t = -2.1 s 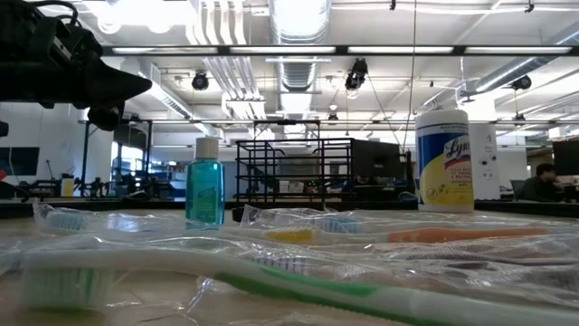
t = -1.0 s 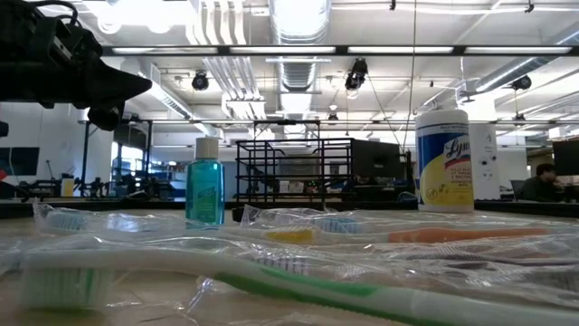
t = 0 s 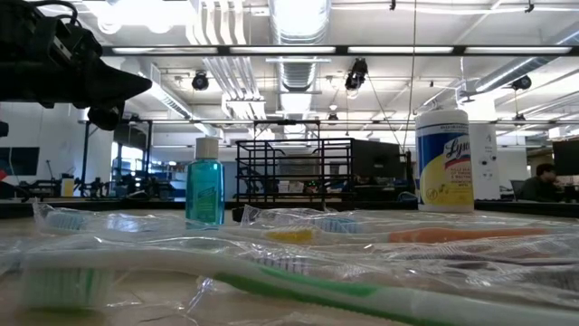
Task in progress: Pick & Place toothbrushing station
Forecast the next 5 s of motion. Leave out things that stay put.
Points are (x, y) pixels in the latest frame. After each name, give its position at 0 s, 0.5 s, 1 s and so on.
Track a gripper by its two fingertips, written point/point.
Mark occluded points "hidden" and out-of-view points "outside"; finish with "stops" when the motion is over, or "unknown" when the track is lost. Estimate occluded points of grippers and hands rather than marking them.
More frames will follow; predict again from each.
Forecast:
blue mouthwash bottle: hidden hidden hidden hidden hidden hidden (530, 16) (425, 31) (337, 48) (321, 70) (305, 93)
robot's right gripper: outside outside outside outside outside outside outside outside (343, 25)/(344, 30) (317, 60)/(318, 64) (303, 68)/(305, 73)

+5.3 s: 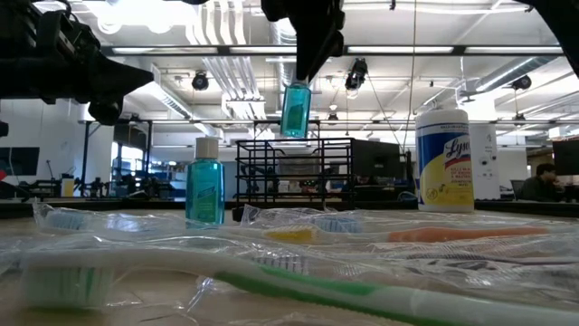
blue mouthwash bottle: (296, 106) (298, 132) (298, 152) (296, 163) (293, 166) (284, 166) (278, 175) stops
robot's left gripper: (149, 83)/(149, 83) (149, 87)/(149, 86) (149, 88)/(149, 87) (149, 88)/(149, 87) (149, 89)/(149, 88) (149, 90)/(149, 90) (149, 90)/(149, 90) (149, 92)/(149, 91) stops
robot's right gripper: (302, 79)/(304, 83) (301, 102)/(304, 105) (297, 118)/(299, 121) (297, 136)/(299, 137) (294, 143)/(296, 145) (286, 139)/(287, 140) (280, 152)/(282, 153) (283, 154)/(285, 155) (278, 144)/(280, 147) (283, 115)/(286, 118) outside

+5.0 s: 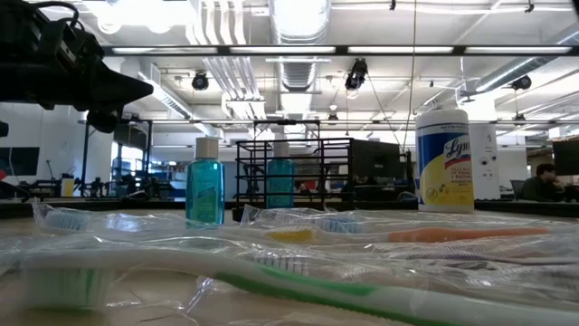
robot's left gripper: (148, 96)/(148, 96) (147, 98)/(147, 97) (147, 93)/(147, 92) (147, 94)/(147, 93) outside (212, 27)/(212, 26) (233, 38)/(234, 35) (218, 89)/(215, 77) (209, 137)/(204, 131) (216, 145)/(211, 141) (212, 154)/(207, 152)
robot's right gripper: outside outside outside (454, 1)/(453, 1) (453, 20)/(452, 21) stops

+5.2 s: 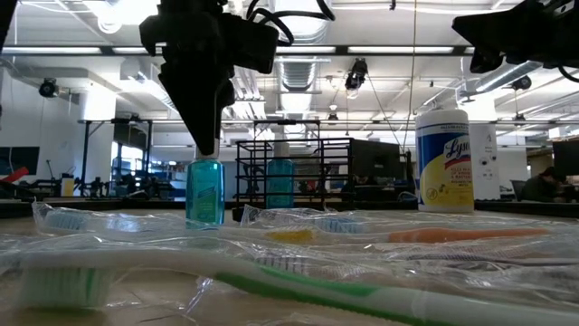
blue mouthwash bottle: (205, 187) (173, 155) (141, 123) (131, 110) (137, 109) (167, 70) (202, 23) (289, 49) (302, 100) (303, 114) (303, 129)
robot's left gripper: (212, 154)/(207, 152) (214, 131)/(208, 129) (154, 64)/(145, 56) (104, 101)/(95, 93) (123, 86)/(113, 76) (127, 77)/(119, 66) (191, 10)/(189, 2) (276, 30)/(275, 24) (292, 73)/(291, 69) (296, 85)/(294, 82) (295, 102)/(293, 100)
robot's right gripper: (452, 24)/(452, 24) (452, 24)/(452, 24) (452, 25)/(452, 25) (452, 25)/(452, 25) (452, 26)/(452, 26) (452, 26)/(452, 26) (452, 27)/(452, 27) (451, 33)/(451, 33) (450, 35)/(450, 35) (446, 40)/(446, 40) (446, 40)/(446, 40)

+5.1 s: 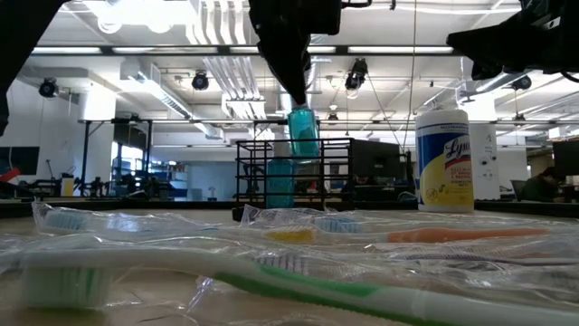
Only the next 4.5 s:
blue mouthwash bottle: (303, 132) (305, 143) (307, 161) (302, 169) (298, 177) stops
robot's left gripper: (296, 105)/(294, 103) (299, 114)/(297, 112) (301, 132)/(299, 131) (301, 142)/(297, 141) (304, 140)/(300, 140) (276, 72)/(269, 64) outside (167, 12)/(166, 11) (135, 43)/(135, 42) (124, 49)/(122, 48)
robot's right gripper: (446, 40)/(446, 40) (446, 41)/(446, 41) (446, 40)/(446, 41) (446, 40)/(446, 41) (446, 40)/(446, 41) (446, 42)/(446, 42) (446, 41)/(446, 41) (446, 40)/(446, 40) (446, 29)/(445, 29) (432, 58)/(432, 58)

